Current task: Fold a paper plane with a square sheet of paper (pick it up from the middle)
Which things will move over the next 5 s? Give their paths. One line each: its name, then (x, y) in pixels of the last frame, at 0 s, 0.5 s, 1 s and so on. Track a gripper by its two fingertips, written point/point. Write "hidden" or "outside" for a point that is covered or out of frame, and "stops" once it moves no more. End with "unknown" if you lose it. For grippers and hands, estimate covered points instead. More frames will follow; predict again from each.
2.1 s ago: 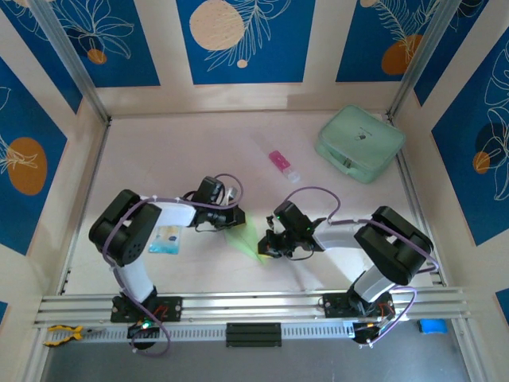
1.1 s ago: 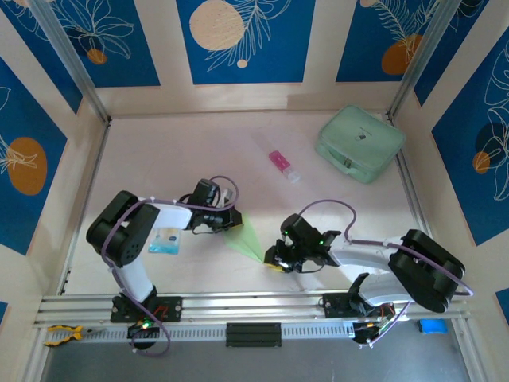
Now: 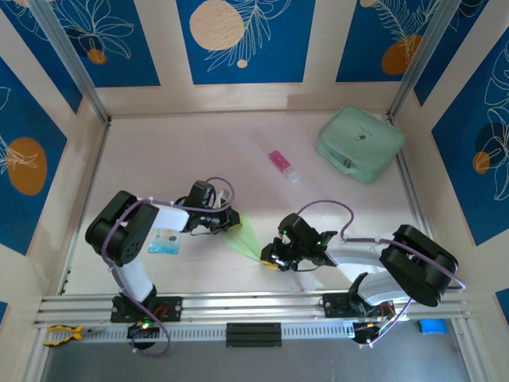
light green folded paper: (243, 236) (243, 236) (243, 236) (243, 236) (249, 230) (256, 223) (263, 215) (270, 208) (266, 213) (263, 218) (259, 224)
robot's left gripper: (241, 222)/(241, 222) (241, 222)/(241, 222) (241, 222)/(241, 222) (241, 222)/(243, 221) (233, 210)/(241, 206) (221, 208)/(231, 205) (209, 202)/(220, 199) (182, 205)/(201, 200) (159, 211)/(182, 203) (142, 213)/(166, 202) (159, 215)/(185, 206)
robot's right gripper: (262, 259)/(267, 262) (259, 254)/(264, 257) (258, 248)/(263, 251) (259, 249)/(260, 250) (264, 244)/(264, 244) (278, 237)/(279, 237) (285, 224)/(286, 224) (281, 226)/(281, 226) (296, 222)/(296, 221) (253, 247)/(266, 238) (262, 230)/(268, 231)

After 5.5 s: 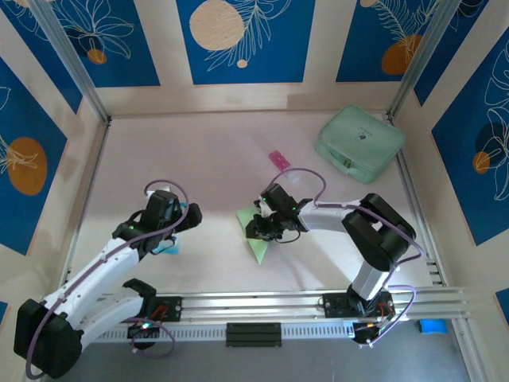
robot's left gripper: (167, 221)/(194, 212) (174, 221)/(200, 213) (203, 223)/(220, 218) (239, 215)/(243, 214) (258, 210)/(261, 209) (255, 219)/(257, 218) stops
robot's right gripper: (248, 236)/(252, 236) (252, 234)/(257, 237) (251, 222)/(256, 227) (269, 221)/(270, 222) (281, 224)/(283, 225) (280, 226)/(286, 231) (276, 229)/(282, 235) (274, 223)/(279, 228) (271, 221)/(276, 227) (270, 216)/(274, 221) (269, 213)/(272, 217)

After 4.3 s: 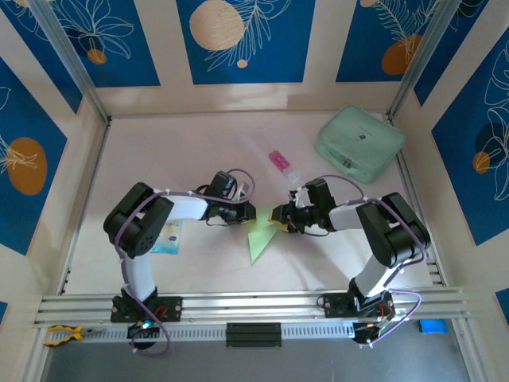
robot's left gripper: (255, 219)/(257, 218) (254, 219)/(256, 218) (253, 221)/(256, 220) (242, 218)/(250, 219) (244, 249)/(254, 257) (246, 246)/(256, 254) (247, 248)/(254, 255) (248, 247)/(253, 251) (247, 247)/(250, 250) stops
robot's right gripper: (270, 219)/(274, 223) (269, 213)/(273, 217) (272, 219)/(273, 220) (275, 224)/(276, 224) (274, 221)/(275, 222) (275, 223)/(275, 224) (275, 223)/(276, 223) (275, 222)/(275, 223) (275, 222)/(275, 223) (274, 221)/(276, 224) (283, 216)/(290, 223)

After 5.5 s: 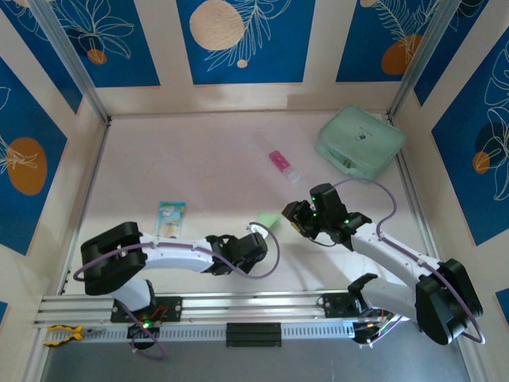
light green folded paper: (262, 233) (262, 233) (262, 233) (262, 233) (262, 233) (262, 233) (262, 233) (264, 234) (266, 235) (268, 236) (274, 235)
robot's left gripper: (248, 249)/(248, 249) (249, 248)/(250, 249) (248, 247)/(250, 249) (246, 246)/(249, 248) (246, 246)/(248, 247) (247, 247)/(248, 247) (249, 251)/(249, 251) (254, 252)/(254, 252) (255, 251)/(258, 253) (257, 253)/(258, 254) (262, 252)/(262, 253)
robot's right gripper: (285, 213)/(293, 222) (269, 216)/(278, 225) (271, 222)/(271, 222) (269, 222)/(270, 222) (269, 222)/(270, 222) (268, 220)/(273, 224) (281, 217)/(287, 223) (280, 220)/(286, 225) (278, 223)/(284, 228) (278, 224)/(284, 230) (286, 224)/(292, 230)

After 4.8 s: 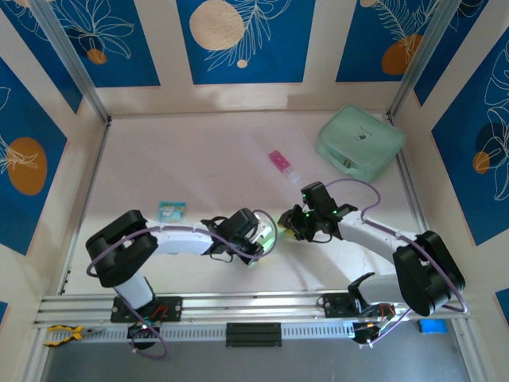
light green folded paper: (270, 236) (279, 234) stops
robot's left gripper: (259, 253)/(260, 254) (267, 252)/(267, 252) (273, 253)/(274, 253) (275, 253)/(275, 253) (275, 253)/(275, 253) (274, 252)/(275, 252) (274, 251)/(275, 252) (270, 254)/(271, 255) (268, 258)/(270, 258) (266, 256)/(271, 257) (270, 250)/(273, 250)
robot's right gripper: (281, 224)/(287, 230) (296, 231)/(302, 236) (296, 240)/(298, 242) (286, 236)/(286, 236) (285, 233)/(286, 234) (284, 231)/(285, 231) stops

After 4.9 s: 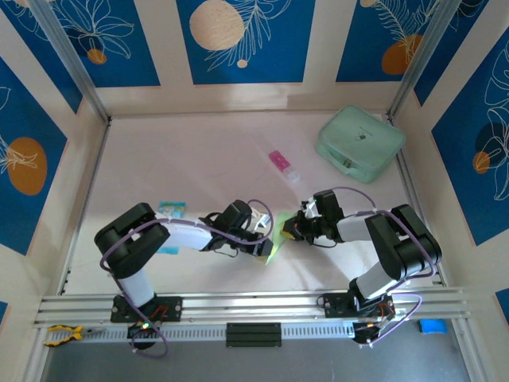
robot's left gripper: (269, 250)/(273, 250) (270, 252)/(273, 253) (272, 253)/(272, 253) (271, 257)/(271, 257) (270, 258)/(271, 258) (268, 260)/(268, 260) (268, 261)/(268, 261) (261, 263)/(262, 264) (281, 245)/(282, 245) (282, 248)/(282, 248) (278, 253)/(278, 254)

